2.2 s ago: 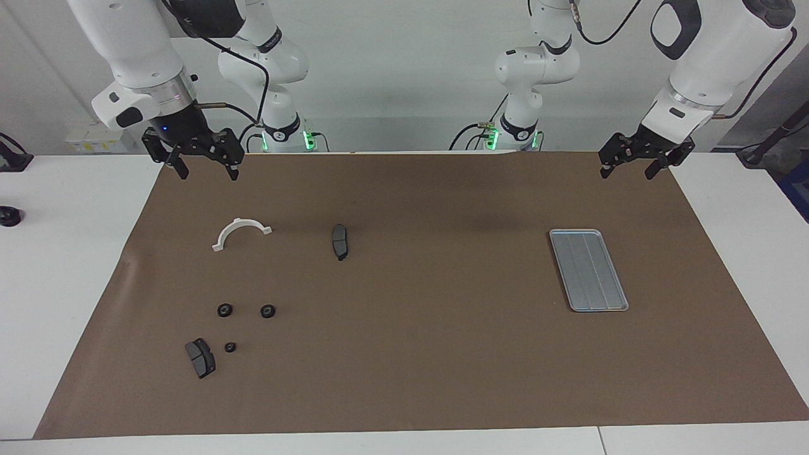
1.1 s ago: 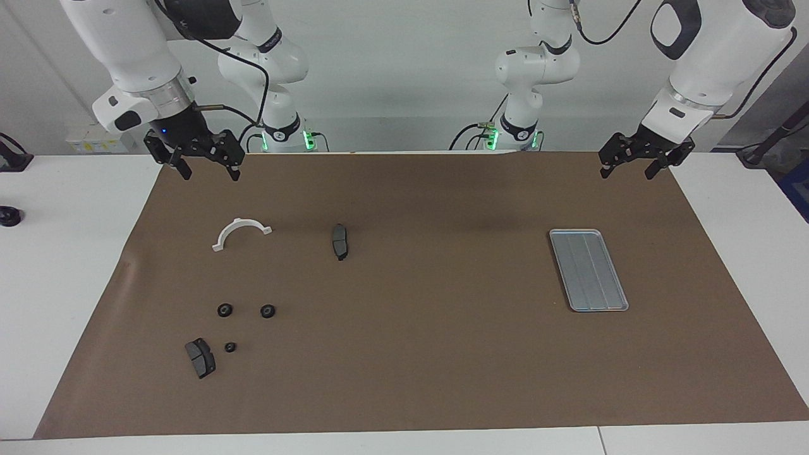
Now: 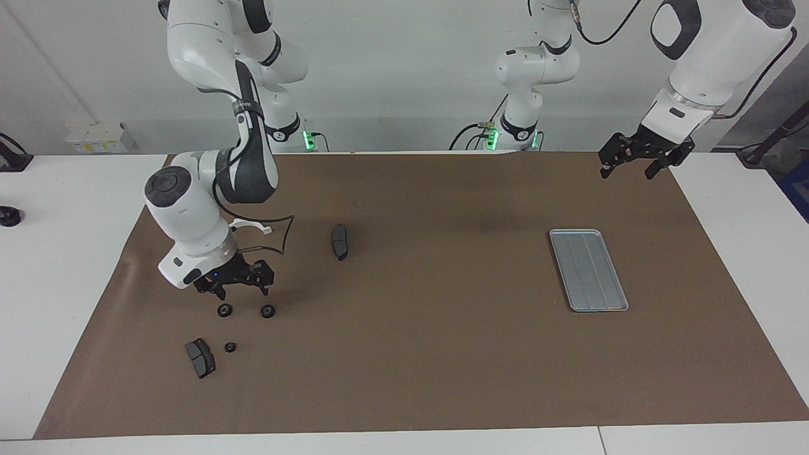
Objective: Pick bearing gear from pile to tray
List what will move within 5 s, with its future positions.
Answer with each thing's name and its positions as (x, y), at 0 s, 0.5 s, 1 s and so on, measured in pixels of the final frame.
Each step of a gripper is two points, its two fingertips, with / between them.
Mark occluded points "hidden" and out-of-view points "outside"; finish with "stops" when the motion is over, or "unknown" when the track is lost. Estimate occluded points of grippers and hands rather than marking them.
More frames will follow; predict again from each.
black bearing gear: (268, 311) (268, 311) (268, 311) (268, 311) (276, 310) (306, 302) (381, 280) (445, 266) (451, 269) stops
robot's left gripper: (607, 175)/(648, 175) (607, 175)/(648, 175) (607, 175)/(648, 175) (607, 175)/(648, 175) (607, 174)/(648, 175) (607, 174)/(648, 174) (607, 174)/(648, 174) (607, 174)/(648, 174) (607, 174)/(648, 174) (599, 197)/(639, 193) (515, 252)/(541, 236)
robot's right gripper: (230, 309)/(268, 304) (246, 311)/(283, 306) (252, 311)/(278, 307) (259, 310)/(273, 308) (260, 311)/(274, 308) (327, 298)/(341, 294) (403, 270)/(416, 266) (440, 270)/(451, 265) (444, 267)/(467, 257) (381, 300)/(415, 288) (281, 328)/(321, 315)

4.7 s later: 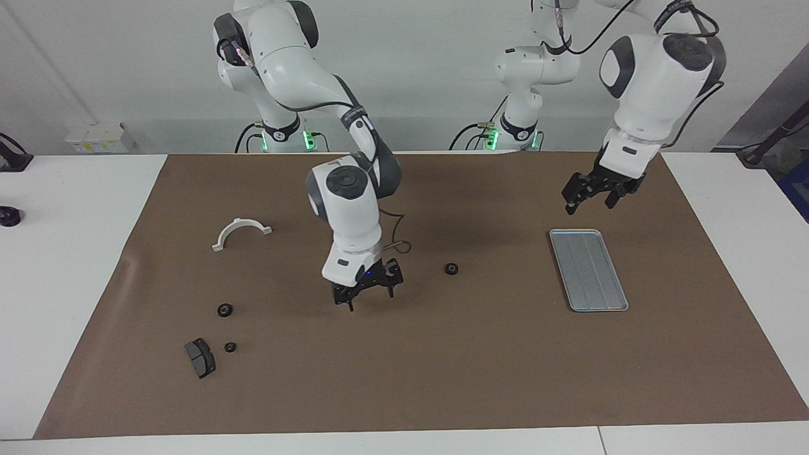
black bearing gear: (451, 269) (451, 269) (451, 269) (451, 269) (451, 269) (451, 269) (451, 269) (452, 269) (481, 267) (586, 263) (591, 260)
small black bearing gear: (230, 346) (230, 346) (230, 346) (230, 346) (230, 346) (232, 346) (245, 343) (260, 340) (351, 316) (406, 295) (458, 278)
robot's left gripper: (571, 213)/(607, 206) (498, 262)/(521, 243) (463, 277)/(481, 254) (458, 276)/(477, 252) (450, 274)/(469, 252) (450, 275)/(463, 259) (445, 273)/(459, 258) (446, 269)/(454, 261) (474, 268)/(481, 262) (575, 262)/(582, 256) (593, 256)/(600, 251)
robot's right gripper: (351, 309)/(387, 297) (253, 333)/(294, 321) (203, 343)/(243, 334) (211, 351)/(241, 345) (218, 351)/(241, 347) (222, 351)/(234, 348) (224, 350)/(234, 348) (268, 341)/(279, 338) (367, 311)/(377, 308) (391, 304)/(401, 300) (467, 277)/(475, 273)

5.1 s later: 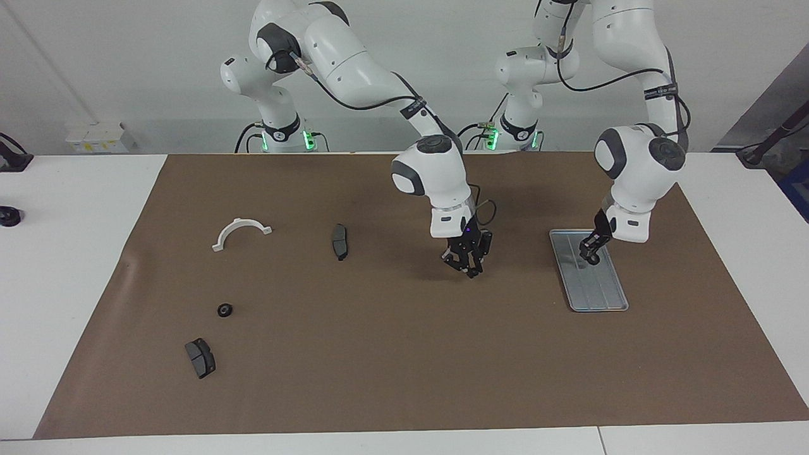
small black bearing gear: (473, 273) (471, 282) (471, 282) (471, 282) (471, 282) (471, 282) (471, 282) (472, 282) (481, 282) (573, 270) (609, 273)
black bearing gear: (225, 310) (225, 310) (225, 310) hidden (225, 310) (225, 310) (225, 310) (225, 310) (227, 310) (265, 313) (339, 304)
robot's left gripper: (582, 256)/(589, 251) (568, 259)/(583, 249) (555, 262)/(580, 247) (472, 285)/(496, 268) (462, 286)/(478, 275) (462, 283)/(473, 275) (466, 285)/(477, 277) (469, 284)/(476, 280) (474, 285)/(481, 281) (575, 272)/(581, 267) (615, 278)/(621, 274)
robot's right gripper: (471, 278)/(478, 274) (449, 291)/(477, 275) (353, 319)/(392, 307) (210, 330)/(253, 324) (194, 318)/(235, 313) (194, 311)/(232, 308) (206, 310)/(235, 310) (215, 311)/(230, 310) (215, 312)/(229, 311) (257, 316)/(272, 313) (380, 295)/(393, 290)

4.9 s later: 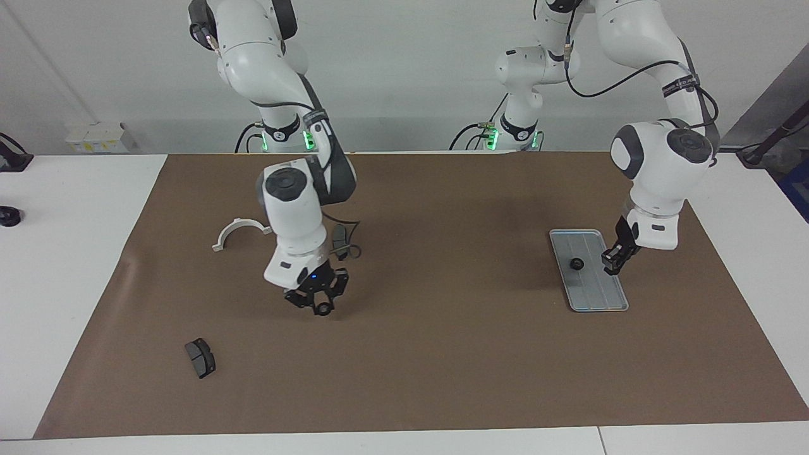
small black bearing gear: (611, 270) (598, 286) stops
black bearing gear: (322, 308) (444, 275) (464, 274) (465, 276) (465, 276) (465, 276) (466, 276) (484, 274) (569, 261) (599, 253) (589, 252)
robot's left gripper: (617, 276)/(623, 272) (596, 287)/(602, 283) (595, 280)/(621, 266) (521, 283)/(549, 268) (460, 288)/(487, 274) (456, 283)/(477, 271) (463, 280)/(474, 274) (487, 281)/(497, 275) (593, 261)/(602, 255) (602, 256)/(612, 251) (584, 255)/(602, 246)
robot's right gripper: (365, 300)/(378, 295) (442, 279)/(453, 272) (448, 275)/(473, 260) (383, 296)/(421, 284) (262, 270)/(308, 264) (195, 203)/(242, 203) (190, 179)/(237, 179) (189, 187)/(237, 184) (187, 192)/(236, 187) (182, 189)/(231, 185) (181, 186)/(230, 183)

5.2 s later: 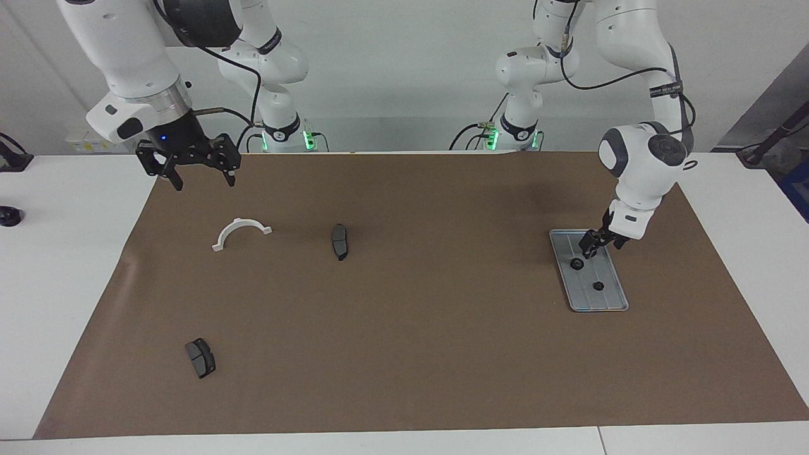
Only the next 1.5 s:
robot's left gripper: (588, 255)/(616, 246) (583, 240)/(620, 240) (587, 217)/(628, 216) (606, 178)/(650, 177)

